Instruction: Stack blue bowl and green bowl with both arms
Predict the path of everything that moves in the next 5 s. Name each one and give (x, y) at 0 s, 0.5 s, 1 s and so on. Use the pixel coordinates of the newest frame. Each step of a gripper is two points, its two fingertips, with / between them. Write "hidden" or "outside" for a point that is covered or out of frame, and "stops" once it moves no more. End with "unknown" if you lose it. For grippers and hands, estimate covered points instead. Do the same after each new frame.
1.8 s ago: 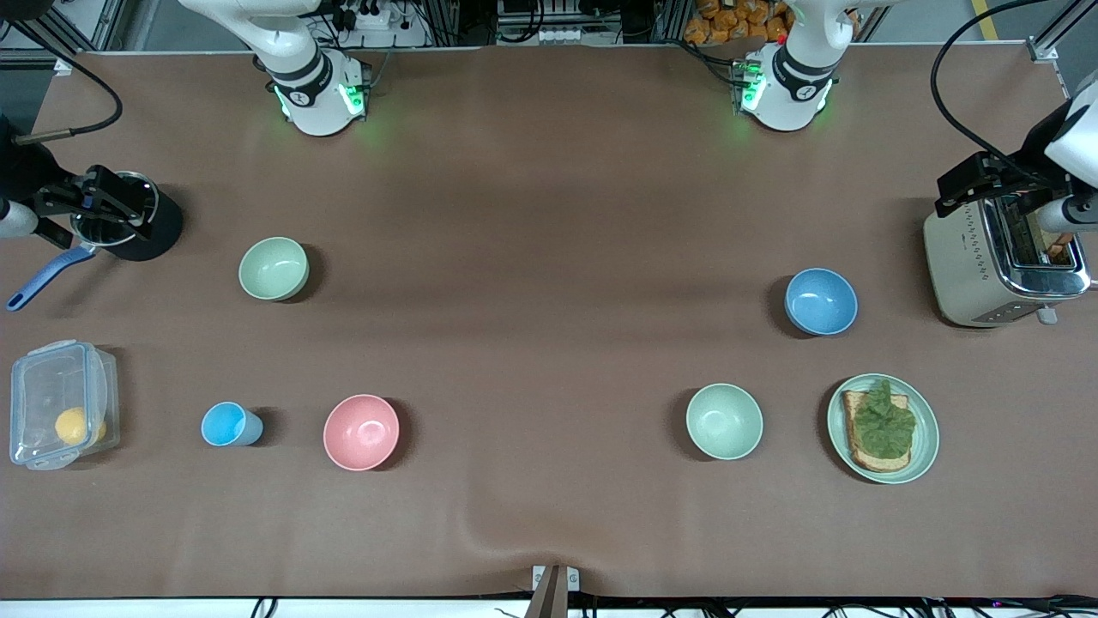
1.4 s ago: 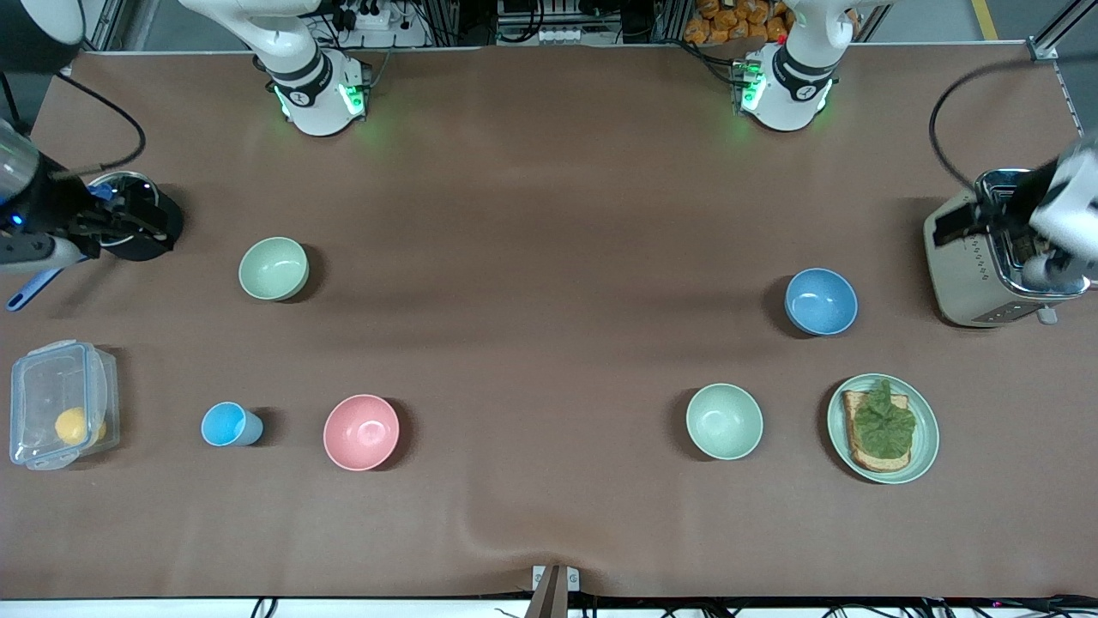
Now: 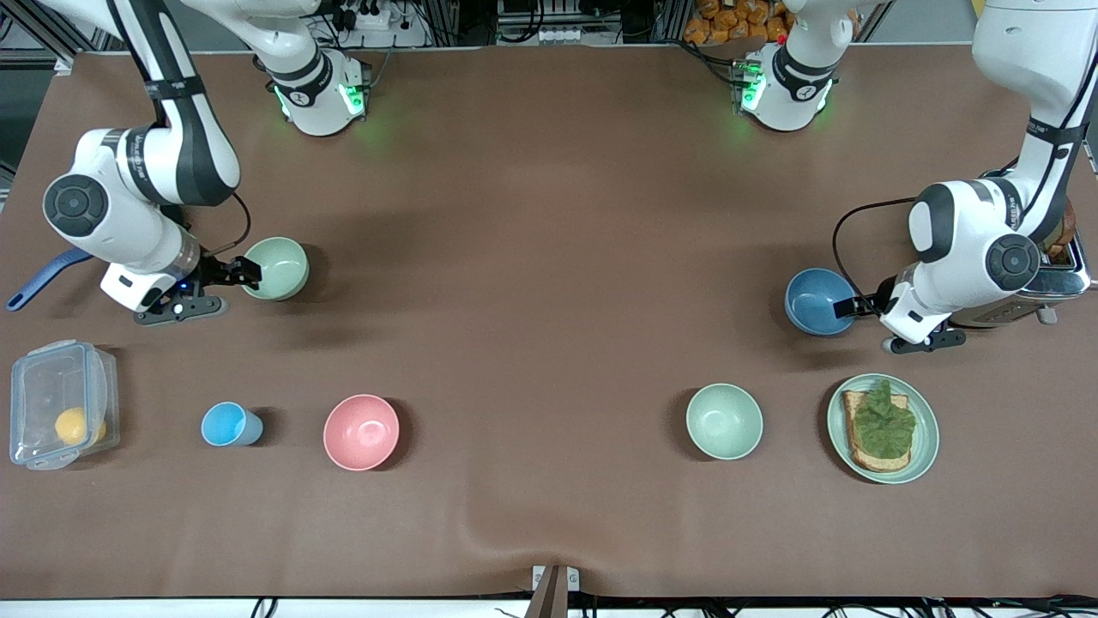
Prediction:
green bowl: (273, 270) (273, 269) (278, 263) (282, 254) (283, 252) (290, 260) (313, 264) (355, 268) (453, 263) (514, 263) (547, 266)
blue bowl: (820, 302) (820, 302) (821, 304) (827, 316) (840, 333) (840, 343) (834, 348) (822, 348) stops
robot's left gripper: (840, 314)/(883, 307) (835, 307)/(875, 300) (846, 304)/(855, 302) (854, 311)/(857, 311) (874, 330)/(877, 330) (876, 340)/(878, 340) (869, 344)/(872, 343) (857, 344)/(860, 344) stops
robot's right gripper: (203, 295)/(253, 286) (200, 299)/(238, 289) (219, 296)/(251, 287) (231, 289)/(263, 279) (237, 282)/(267, 273) (253, 278)/(267, 274) (284, 271)/(286, 271) (326, 267)/(328, 267) (425, 255)/(427, 255) (498, 247)/(500, 247) (525, 254)/(527, 255)

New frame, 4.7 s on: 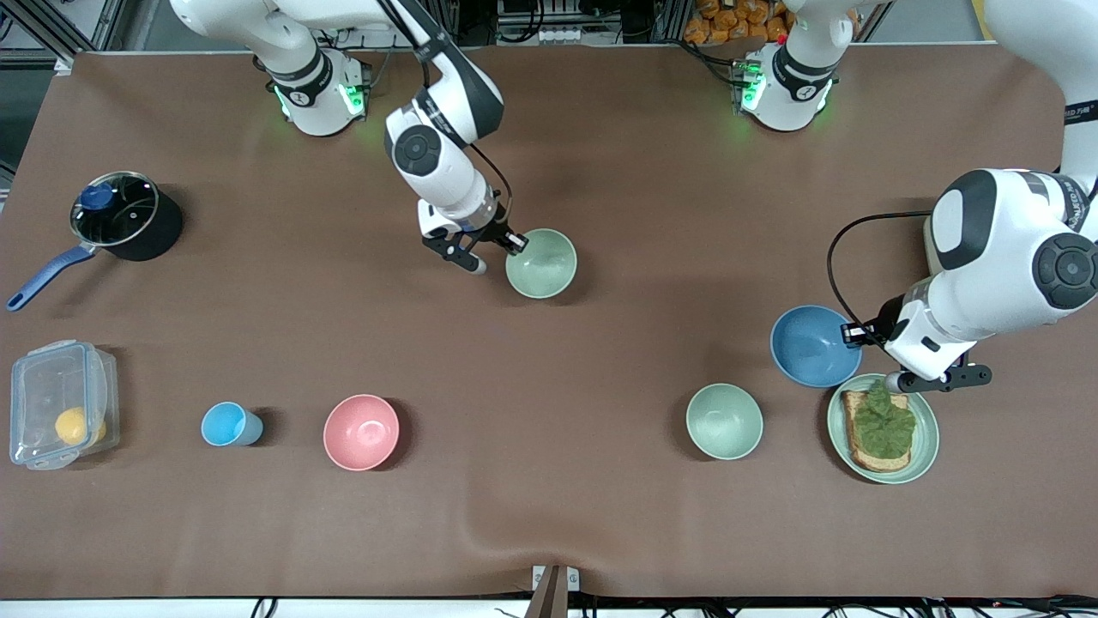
blue bowl: (815, 347) (815, 347) (815, 347) (792, 345) (725, 333) (660, 309) (620, 291) (580, 275) (556, 267) stops
robot's left gripper: (850, 343)/(853, 342) (850, 343)/(853, 342) (849, 343)/(852, 342) (828, 340)/(831, 340) (763, 326)/(766, 326) (689, 297)/(692, 296) (654, 279)/(656, 278) (613, 262)/(616, 261) (585, 256)/(587, 255) stops
robot's right gripper: (514, 250)/(516, 251) (528, 254)/(529, 255) (530, 258)/(537, 262) (513, 248)/(542, 271) (504, 249)/(524, 286) (502, 265)/(516, 304) stops

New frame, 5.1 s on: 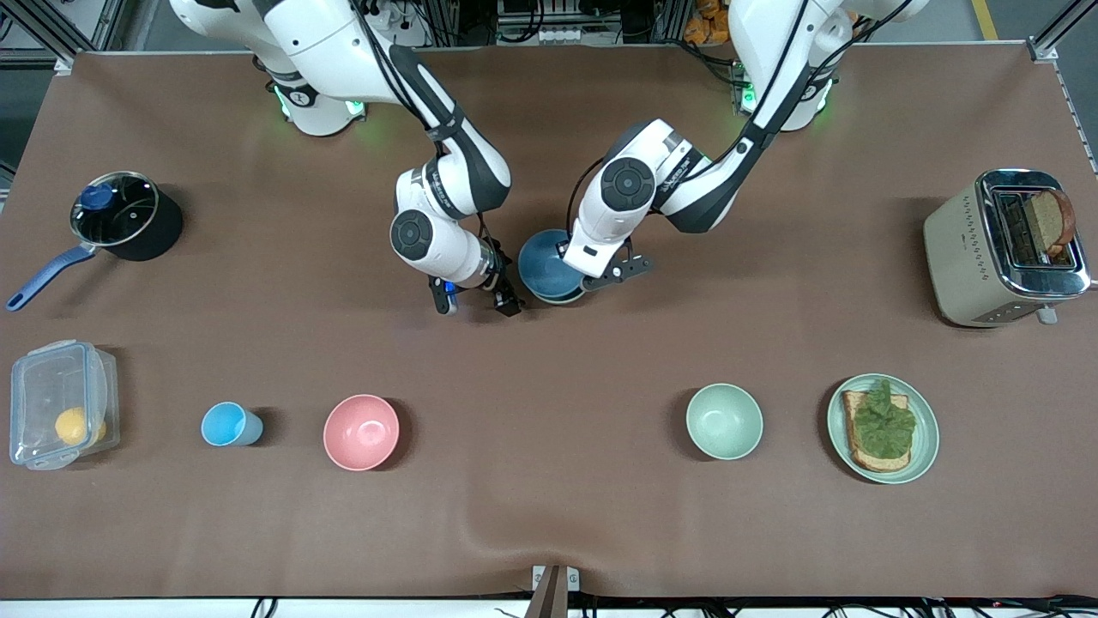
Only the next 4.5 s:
robot's left gripper: (582, 254)/(584, 253) (582, 258)/(585, 257) (569, 267)/(599, 256) (610, 277)/(655, 258) (765, 270)/(820, 253) (866, 259)/(928, 247) (912, 239)/(980, 228) (918, 234)/(987, 225) (928, 235)/(997, 225) (933, 230)/(1003, 220)
robot's right gripper: (509, 265)/(521, 303) (510, 264)/(522, 302) (510, 264)/(522, 302) (498, 260)/(512, 298) (421, 251)/(444, 289) (363, 237)/(391, 276) (275, 243)/(308, 280) (170, 248)/(211, 276) (117, 233)/(170, 242) (93, 233)/(153, 238)

